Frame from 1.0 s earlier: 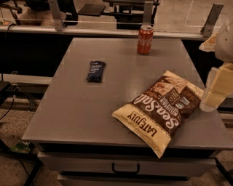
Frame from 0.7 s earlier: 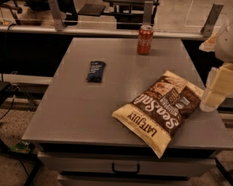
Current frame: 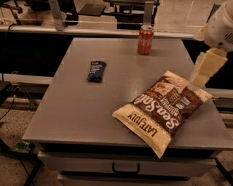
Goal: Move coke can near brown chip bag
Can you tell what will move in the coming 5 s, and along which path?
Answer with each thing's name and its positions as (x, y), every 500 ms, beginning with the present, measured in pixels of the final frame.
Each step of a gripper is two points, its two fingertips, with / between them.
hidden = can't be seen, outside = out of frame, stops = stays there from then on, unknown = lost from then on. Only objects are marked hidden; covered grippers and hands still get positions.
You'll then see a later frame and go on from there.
robot gripper: (192, 88)/(194, 37) (180, 72)/(192, 29) (169, 57)/(188, 24) (158, 49)/(178, 21) (149, 45)/(167, 20) (142, 44)/(159, 20) (139, 43)/(155, 21) (136, 43)/(151, 22) (140, 40)/(146, 31) (141, 40)/(146, 32) (143, 40)/(148, 31)

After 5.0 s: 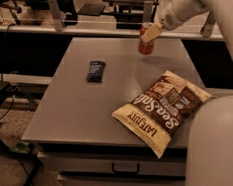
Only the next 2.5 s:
red Coca-Cola can: (147, 39) (147, 47) (151, 56) (151, 62) (151, 66) (151, 67)
robot gripper: (143, 40)/(148, 31) (144, 49)/(149, 39) (149, 58)/(153, 48) (149, 64)/(154, 54) (149, 68)/(153, 58) (149, 74)/(158, 48)

